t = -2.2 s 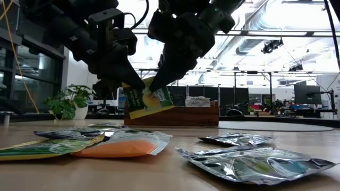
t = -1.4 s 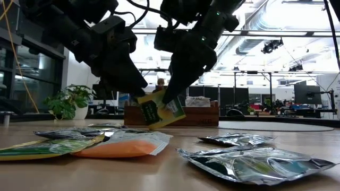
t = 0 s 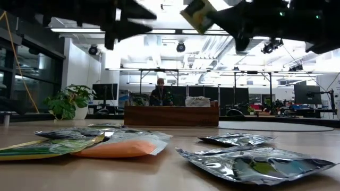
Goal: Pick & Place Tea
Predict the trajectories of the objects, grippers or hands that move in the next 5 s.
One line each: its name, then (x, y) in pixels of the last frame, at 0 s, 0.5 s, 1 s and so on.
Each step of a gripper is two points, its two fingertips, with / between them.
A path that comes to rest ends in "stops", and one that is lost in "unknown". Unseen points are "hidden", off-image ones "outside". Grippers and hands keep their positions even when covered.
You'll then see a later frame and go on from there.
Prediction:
yellow and green tea packet: (200, 14) (188, 7) (188, 10) (187, 12) (187, 22) (185, 48) (179, 76) (174, 87) (173, 95) (172, 103) (172, 107)
robot's left gripper: (152, 16)/(156, 4) (166, 9)/outside outside outside outside (178, 25)/(178, 25) (175, 65)/(175, 65) (171, 70)/(171, 70) (172, 80)/(172, 80) (173, 81)/(174, 81) (167, 86)/(171, 84)
robot's right gripper: (205, 15)/(205, 15) (194, 5)/(194, 6) (193, 10)/(193, 10) (193, 12)/(193, 12) (193, 11)/(193, 12) (195, 16)/(197, 26) (206, 37)/(207, 46) stops

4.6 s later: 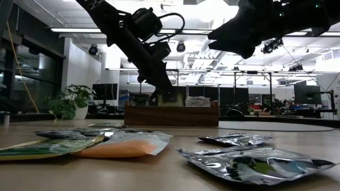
yellow and green tea packet: (106, 126) (106, 126) (106, 126) (106, 126) (106, 126) (106, 126) (107, 125) (104, 124) (101, 124) (99, 124) (98, 126)
robot's left gripper: (171, 82)/(173, 81) (166, 87)/(170, 85) (135, 78)/(138, 78) (103, 101)/(107, 100) (97, 106)/(101, 105) (98, 105)/(102, 105) (97, 107)/(101, 106) (92, 111)/(98, 108) (85, 115)/(94, 107) (90, 122)/(102, 114) (95, 118)/(95, 118)
robot's right gripper: (207, 37)/(208, 47) (207, 45)/(206, 52) (166, 72)/(166, 72) (116, 101)/(116, 101) (116, 119)/(116, 119) (111, 117)/(111, 117) (112, 127)/(112, 127) (111, 129)/(111, 129) (107, 129)/(107, 129) (105, 128)/(105, 128) (104, 128)/(104, 128)

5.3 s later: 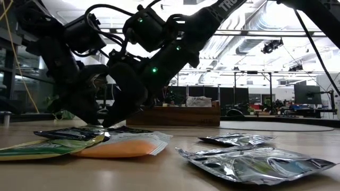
yellow and green tea packet: (98, 126) (105, 119) (124, 90) (143, 62) (164, 60) (177, 85) (174, 95) (173, 101) (173, 105) (173, 108) (173, 109)
robot's left gripper: (95, 118)/(95, 118) (104, 101)/(104, 101) (115, 72)/(115, 72) (135, 40)/(135, 40) (156, 41)/(156, 41) (172, 66)/(172, 66) (167, 80)/(167, 80) (168, 80)/(168, 80) (169, 83)/(169, 83) (170, 88)/(170, 88) (169, 91)/(169, 91)
robot's right gripper: (105, 125)/(105, 125) (120, 94)/(120, 94) (150, 93)/(150, 93) (213, 82)/(213, 82) (223, 73)/(223, 73) (223, 71)/(223, 71) (223, 71)/(223, 71) (220, 66)/(220, 66) stops

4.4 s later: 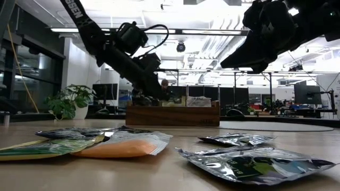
silver foil tea packet: (236, 140) (236, 140) (236, 140) (236, 140) (236, 140) (236, 140) (236, 140) (236, 140) (217, 133) (202, 129) (195, 128)
robot's left gripper: (169, 90)/(169, 90) (169, 90)/(169, 90) (167, 91)/(170, 90) (165, 79)/(169, 76) (169, 72)/(173, 67) (164, 57)/(170, 48) (160, 59)/(168, 49) (160, 58)/(168, 49) (160, 59)/(168, 49) (157, 82)/(170, 69) (165, 96)/(178, 82)
robot's right gripper: (220, 66)/(220, 66) (221, 66)/(221, 66) (221, 66)/(221, 66) (223, 66)/(223, 66) (243, 90)/(243, 90) (243, 126)/(243, 126) (257, 126)/(257, 126) (258, 135)/(258, 135) (236, 142)/(236, 142) (208, 132)/(208, 132) (203, 131)/(203, 131)

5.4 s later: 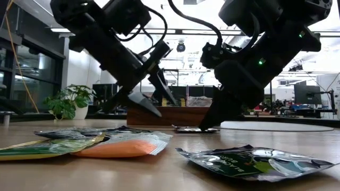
silver foil tea packet: (195, 129) (186, 128) (186, 128) (185, 126) (176, 116) (167, 107) (149, 90) (129, 72) (137, 80) (143, 83) (142, 88)
robot's left gripper: (163, 105)/(177, 92) (167, 118)/(181, 104) (167, 117)/(180, 105) (170, 116)/(170, 115) (169, 117)/(169, 117) (167, 82)/(167, 82) (133, 64)/(133, 64) (130, 48)/(130, 48) (133, 62)/(133, 62) (142, 65)/(142, 65) (143, 69)/(143, 69)
robot's right gripper: (201, 129)/(201, 129) (197, 136)/(197, 136) (195, 136)/(195, 136) (195, 136)/(195, 136) (197, 79)/(197, 79) (213, 72)/(213, 73) (208, 69)/(208, 69) (202, 63)/(202, 63) (204, 65)/(204, 65) (214, 72)/(214, 72) (213, 71)/(212, 71)

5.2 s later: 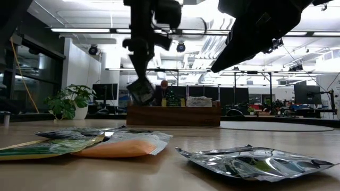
silver foil tea packet: (141, 91) (139, 93) (144, 98) (145, 98) (145, 98) (145, 98) (146, 99) (146, 100) (146, 102) stops
robot's left gripper: (141, 73)/(141, 73) (140, 76)/(140, 76) (142, 76)/(141, 76) (141, 74)/(140, 76) (138, 52)/(139, 53) (131, 42)/(132, 42) (121, 65)/(123, 64) (112, 51)/(114, 50) (110, 59)/(111, 57) stops
robot's right gripper: (213, 71)/(212, 71) (213, 71)/(213, 71) (213, 71)/(213, 71) (211, 70)/(211, 70) (193, 66)/(193, 66) (165, 74)/(165, 74) (162, 84)/(162, 84) (149, 94)/(149, 94) (153, 98)/(153, 98) stops

